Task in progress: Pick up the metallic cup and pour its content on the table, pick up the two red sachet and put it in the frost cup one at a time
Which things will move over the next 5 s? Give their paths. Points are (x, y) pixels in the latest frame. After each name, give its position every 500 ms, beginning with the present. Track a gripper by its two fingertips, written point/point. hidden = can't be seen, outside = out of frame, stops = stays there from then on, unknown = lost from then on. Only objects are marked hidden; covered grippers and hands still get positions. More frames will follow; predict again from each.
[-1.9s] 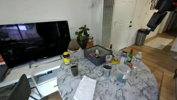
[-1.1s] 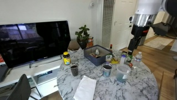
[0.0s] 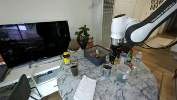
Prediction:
metallic cup: (107, 70) (107, 70) (107, 70) (107, 70) (108, 69) (108, 64) (107, 58) (106, 52) (108, 46) hidden hidden
red sachet: hidden hidden hidden hidden hidden hidden hidden (106, 54) (108, 48) hidden hidden
red sachet: hidden hidden hidden hidden hidden hidden hidden (107, 53) (110, 47) hidden hidden
gripper: (118, 58)/(113, 64) (117, 58)/(111, 63) (115, 61)/(110, 65) (113, 65)/(111, 67) (112, 65)/(112, 65) (112, 58)/(111, 58) (110, 52)/(109, 52) (109, 47)/(108, 48) (110, 41)/(110, 42) (111, 32)/(111, 32) (111, 28)/(111, 28)

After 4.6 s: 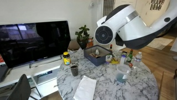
metallic cup: hidden hidden hidden hidden hidden (96, 46) (96, 51) (98, 56) (99, 61) (101, 66) (101, 68)
gripper: (111, 30)/(111, 31) (111, 27)/(111, 28) (111, 24)/(111, 24) (112, 24)/(111, 24) (105, 31)/(105, 32) (99, 39)/(98, 39) (97, 47)/(97, 47) (98, 49)/(98, 49) (101, 57)/(101, 57) (102, 63)/(102, 64) (103, 63)/(103, 63)

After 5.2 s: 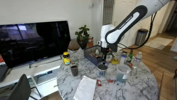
gripper: (104, 64)/(104, 64) (105, 66)/(105, 66) (105, 64)/(104, 66) (98, 58)/(98, 63) (97, 58)/(97, 64) (97, 65)/(99, 71) (97, 72)/(102, 78) (97, 75)/(102, 81) (96, 76)/(101, 83) (96, 78)/(99, 82) (97, 80)/(97, 81)

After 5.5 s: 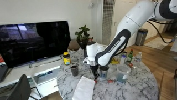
red sachet: (96, 81) (98, 71) (111, 59) (117, 61) (123, 65) (122, 78) (122, 79) (122, 79) hidden (122, 79) (122, 79)
gripper: (96, 78)/(96, 78) (98, 68)/(98, 68) (110, 57)/(110, 57) (122, 57)/(122, 57) (124, 63)/(124, 63) (122, 64)/(125, 67) (118, 66)/(125, 71) (118, 72)/(126, 77) (118, 76)/(126, 81) (114, 80)/(121, 85) (112, 80)/(117, 85)

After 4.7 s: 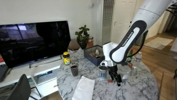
red sachet: (111, 81) (111, 81) (111, 81) (112, 79) (113, 76) (114, 72) (116, 67) (120, 62) (121, 71) (121, 79) (121, 79)
gripper: (113, 80)/(119, 85) (111, 79)/(116, 84) (111, 80)/(113, 83) (112, 80)/(112, 81) (112, 79)/(112, 80) (115, 74)/(115, 74) (118, 65)/(118, 65) (123, 60)/(123, 60) (122, 58)/(124, 61) (121, 55)/(124, 60) (125, 51)/(128, 56)

